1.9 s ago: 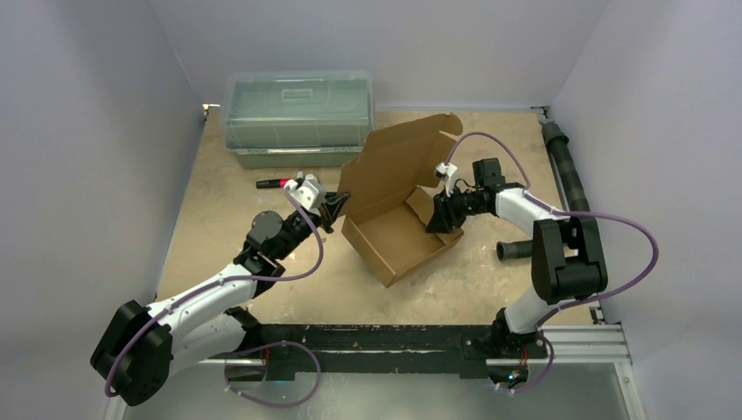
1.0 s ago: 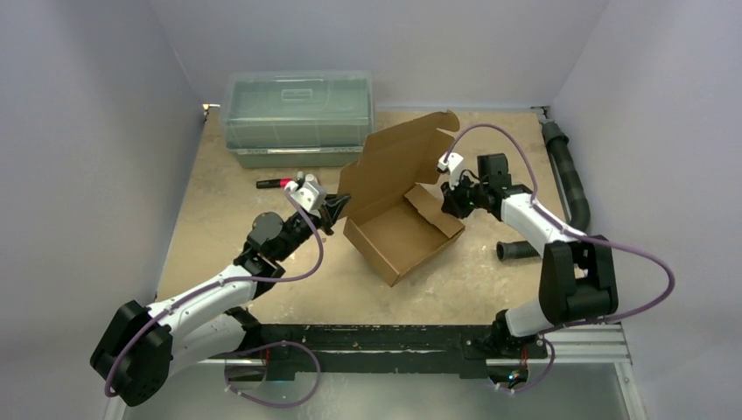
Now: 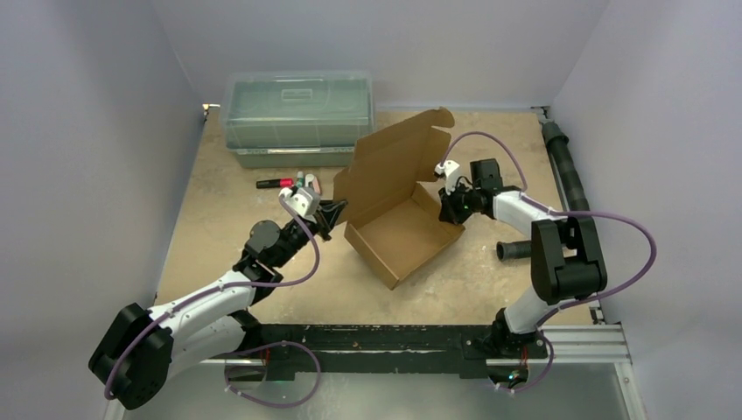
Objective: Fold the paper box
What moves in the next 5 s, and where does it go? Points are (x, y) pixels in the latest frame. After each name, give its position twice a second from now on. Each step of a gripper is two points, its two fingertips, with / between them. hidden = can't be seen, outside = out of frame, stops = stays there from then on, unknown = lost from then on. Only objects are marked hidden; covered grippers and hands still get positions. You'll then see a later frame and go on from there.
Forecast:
robot's right gripper: (440, 217)/(440, 217) (449, 201)/(450, 200) (450, 210)/(452, 209) (444, 215)/(450, 209) (445, 211)/(447, 208) (436, 208)/(446, 198) (441, 204)/(443, 201) (441, 202)/(451, 192) (447, 206)/(454, 199) (444, 208)/(453, 199) (443, 197)/(447, 194)

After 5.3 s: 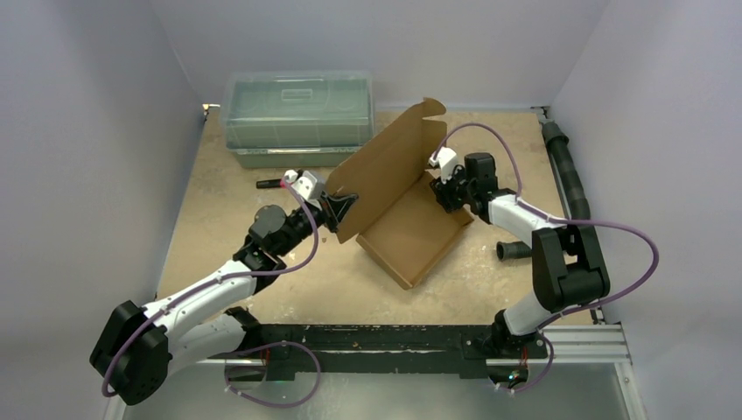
brown cardboard box: (400, 195) (408, 197) (415, 199) (419, 200) (418, 203) stops
robot's left gripper: (356, 194)/(357, 195) (364, 186)/(365, 187) (376, 168)/(377, 169) (378, 177)/(379, 178) (377, 177)/(378, 178) (312, 149)/(344, 161) (293, 227)/(318, 220) (298, 214)/(317, 206) (301, 206)/(316, 199) (306, 207)/(311, 205) (299, 215)/(304, 212)
robot's right gripper: (438, 199)/(450, 189) (477, 190)/(503, 164) (469, 176)/(491, 146) (468, 171)/(486, 148) (472, 159)/(472, 158) (470, 165)/(471, 164) stops

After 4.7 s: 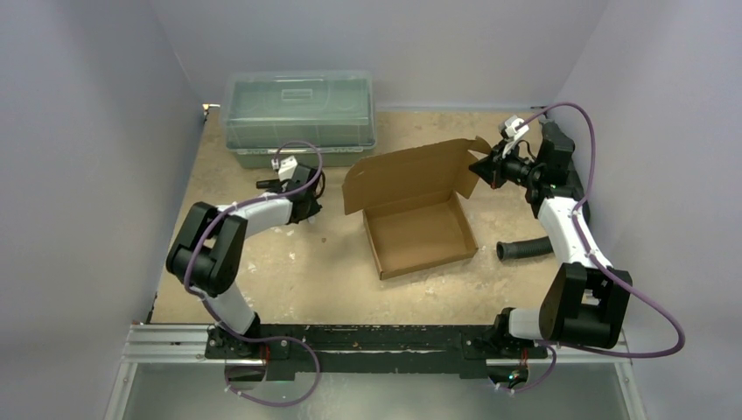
green and white glue stick: hidden (323, 224) (365, 241) (402, 251) (415, 251) stops
green and white glue stick: hidden (299, 184) (299, 184) (299, 184) (299, 184) (299, 184) (299, 184) hidden hidden hidden (306, 202)
robot's left gripper: (305, 210)/(310, 208) (314, 219)/(318, 219) (359, 244)/(362, 248) (415, 236)/(419, 240) (400, 218)/(418, 234) (311, 223)/(332, 225) (292, 194)/(301, 192) (296, 188)/(303, 187) (296, 191)/(303, 191) (293, 196)/(297, 196) (302, 214)/(306, 214)

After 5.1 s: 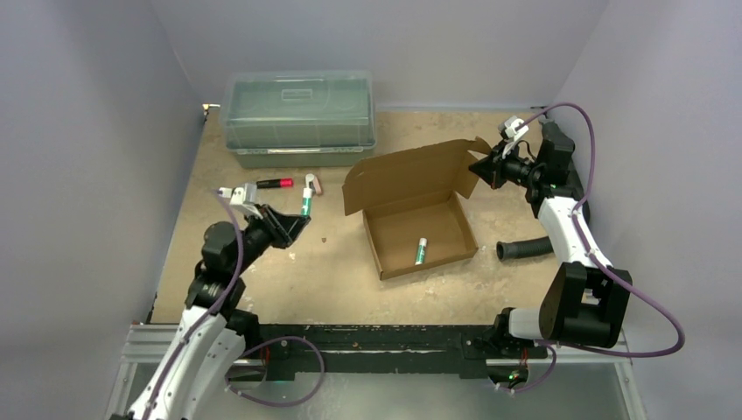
green and white glue stick: (306, 202) (327, 212) hidden hidden hidden (380, 236) stops
black and pink highlighter: (274, 183) (274, 183) (274, 183) (274, 183) (274, 183) (274, 183) (274, 184) (274, 184) (275, 185) (275, 197) (277, 228)
robot's left gripper: (305, 216)/(308, 217) (322, 224)/(324, 226) (406, 263)/(408, 267) (399, 246)/(410, 256) (368, 234)/(386, 245) (288, 211)/(310, 206) (267, 204)/(281, 186) (272, 198)/(280, 177) (275, 189)/(278, 179) (274, 205)/(277, 200) (275, 229)/(278, 225)

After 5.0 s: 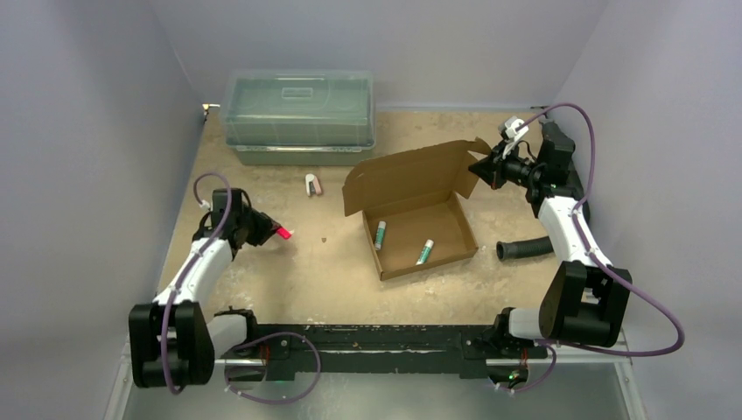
black and pink highlighter: (276, 227) (294, 228) (314, 229) (339, 239) (365, 246) (390, 246) (415, 246) stops
robot's left gripper: (274, 230)/(277, 225) (294, 234)/(296, 230) (315, 239)/(317, 237) (335, 241)/(336, 241) (378, 254)/(380, 257) (409, 236)/(413, 239) (406, 235)/(416, 244) (376, 221)/(397, 237) (296, 209)/(323, 204) (296, 186)/(319, 180) (303, 186)/(327, 181)

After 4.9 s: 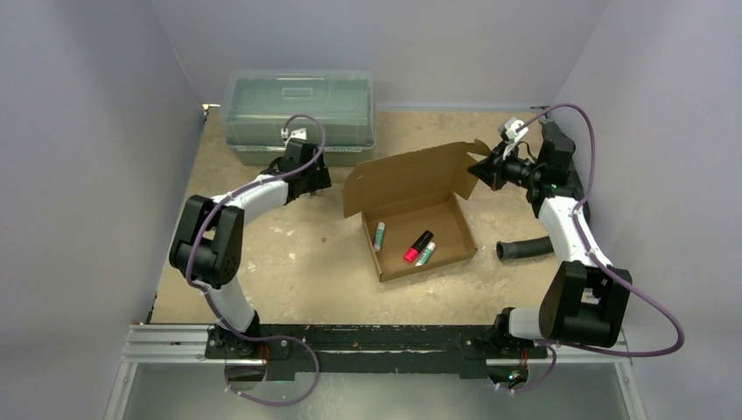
small pink and white stapler: (313, 184) hidden hidden hidden (314, 220) (344, 248) hidden hidden (400, 261) stops
robot's left gripper: (301, 186)/(325, 181) (301, 194)/(322, 189) (304, 191)/(321, 187) (305, 194)/(314, 193) (308, 223)/(316, 222) (353, 259)/(359, 262) (404, 254)/(411, 261) (401, 238)/(418, 252) (350, 230)/(368, 238) (337, 226)/(357, 231) (336, 211)/(351, 215)

